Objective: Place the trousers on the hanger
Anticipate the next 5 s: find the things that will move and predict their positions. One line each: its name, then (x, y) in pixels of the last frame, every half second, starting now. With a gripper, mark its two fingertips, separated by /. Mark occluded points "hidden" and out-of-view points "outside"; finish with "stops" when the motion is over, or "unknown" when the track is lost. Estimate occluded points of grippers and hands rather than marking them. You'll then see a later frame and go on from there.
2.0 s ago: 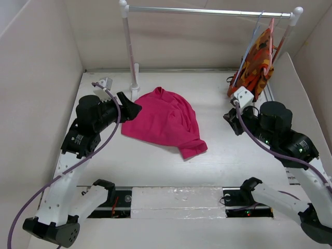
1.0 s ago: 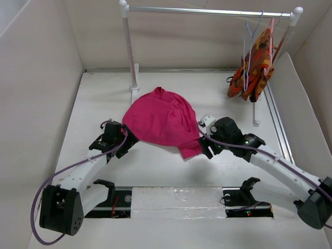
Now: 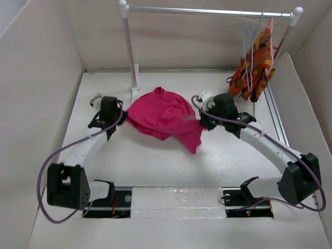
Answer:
pink trousers: (165, 117) (130, 96) (150, 137) (150, 137) (150, 137) (160, 139) (181, 141) (192, 144) (190, 144) stops
robot's left gripper: (125, 114)/(126, 113) (91, 64)/(92, 63) (101, 123)/(107, 115) (133, 132)/(143, 126) (140, 134)/(152, 132) (157, 133)/(169, 133) (153, 135)/(165, 134) (131, 128)/(145, 122) (120, 128)/(128, 122) (124, 128)/(128, 126) (124, 121)/(125, 121)
robot's right gripper: (201, 123)/(201, 123) (201, 99)/(201, 99) (206, 164)/(215, 154) (198, 145)/(209, 143) (194, 140)/(204, 141) (198, 140)/(203, 140) (239, 126)/(239, 126) (266, 117)/(271, 119) (195, 151)/(200, 148) (167, 175)/(172, 166) (174, 174)/(174, 174)

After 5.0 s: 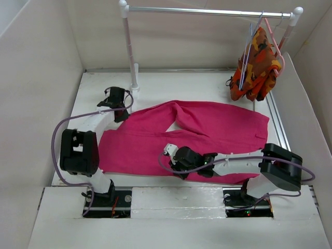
pink trousers: (189, 143) (181, 139) (180, 140) (180, 140) (179, 140) (176, 139) stops
robot's left gripper: (123, 119)/(124, 118) (108, 87)/(110, 86) (93, 112)/(105, 105) (100, 124)/(106, 117) (107, 119)/(108, 118) (76, 105)/(83, 96) (111, 130)/(122, 121) (106, 147)/(116, 136) (105, 140)/(107, 137) (97, 155)/(107, 141) (98, 143)/(99, 141)
robot's right gripper: (174, 174)/(174, 174) (175, 176)/(175, 176) (176, 181)/(179, 176) (175, 173)/(178, 167) (176, 174)/(180, 167) (180, 168)/(185, 160) (191, 149)/(192, 148) (186, 157)/(188, 154) (186, 158)/(189, 153) (184, 162)/(187, 156) (187, 163)/(189, 156)

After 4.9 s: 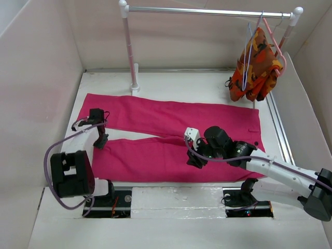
pink trousers: (174, 139) (175, 135) (175, 135) (175, 135) (175, 135) (184, 133) (193, 133) (193, 133) (193, 131) (188, 130) (184, 130)
robot's left gripper: (100, 147)/(101, 146) (106, 132)/(110, 124) (95, 121)/(106, 107) (92, 149)/(101, 133) (94, 143)/(102, 128) (95, 142)/(103, 129) (101, 145)/(109, 131) (112, 155)/(117, 142) (114, 144)/(114, 142) (110, 126)/(112, 123) (102, 141)/(109, 127)
robot's right gripper: (186, 163)/(189, 156) (187, 163)/(190, 155) (208, 143)/(209, 143) (248, 136)/(260, 140) (247, 131)/(254, 134) (260, 126)/(260, 126) (268, 110)/(276, 114) (207, 141)/(212, 140) (200, 154)/(206, 153) (197, 151)/(202, 149) (204, 154)/(211, 151)

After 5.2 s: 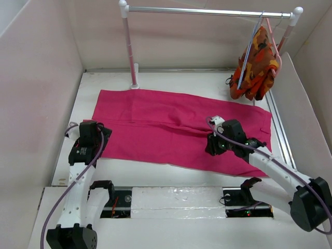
robot's left gripper: (101, 146)/(108, 131) (92, 152)/(95, 145) (80, 161)/(83, 150) (83, 150)/(83, 148) (87, 127)/(87, 125) (106, 116)/(107, 115) (104, 119)/(105, 118) (106, 125)/(107, 123) (106, 125)/(107, 123) (105, 125)/(105, 123) (98, 124)/(99, 123)
robot's right gripper: (205, 150)/(209, 148) (208, 151)/(210, 149) (207, 154)/(210, 151) (210, 152)/(215, 150) (232, 149)/(237, 150) (260, 151)/(267, 156) (262, 141)/(268, 144) (283, 145)/(290, 151) (271, 163)/(275, 167) (271, 157)/(276, 162) (270, 160)/(273, 163)

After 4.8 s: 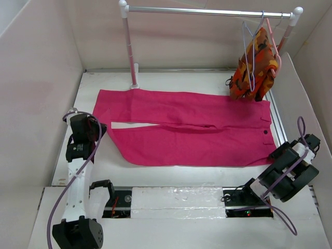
pink trousers: (188, 128) (188, 128) (186, 120) (186, 111) (184, 110) stops
robot's left gripper: (104, 126)/(104, 124) (92, 121)/(93, 120) (89, 116)/(90, 114) (83, 100)/(84, 98) (86, 97)/(97, 86) (88, 119)/(94, 110) (96, 116)/(98, 111) (91, 106)/(94, 100) (86, 108)/(94, 97) (89, 84)/(92, 81) (94, 100)/(99, 96)
robot's right gripper: (269, 158)/(273, 164) (272, 162)/(272, 162) (280, 136)/(280, 136) (275, 106)/(275, 106) (263, 95)/(272, 102) (255, 118)/(256, 119) (226, 127)/(230, 127) (223, 134)/(227, 134) (223, 133)/(223, 133) (216, 133)/(216, 133) (213, 131)/(213, 131)

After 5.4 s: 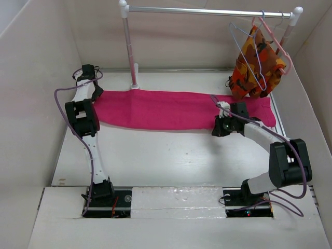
pink trousers: (183, 110) (183, 110) (181, 109) (181, 109) (182, 109) (182, 109) (182, 109) (180, 120) (179, 130) (179, 134) (179, 134)
robot's left gripper: (95, 100)/(99, 96) (96, 98)/(97, 97) (90, 91)/(91, 90) (95, 86)/(96, 84) (91, 108)/(98, 100) (96, 121)/(103, 111) (99, 115)/(100, 114) (93, 122)/(94, 121) (81, 142)/(84, 135) (123, 121)/(127, 118) (119, 139)/(122, 135)
robot's right gripper: (212, 134)/(212, 134) (210, 136)/(210, 136) (209, 137)/(209, 137) (207, 131)/(209, 130) (214, 125)/(214, 125) (231, 130)/(241, 132) (250, 125)/(256, 132) (260, 127)/(260, 127) (259, 138)/(267, 145) (267, 144)/(276, 155) (268, 148)/(268, 148)

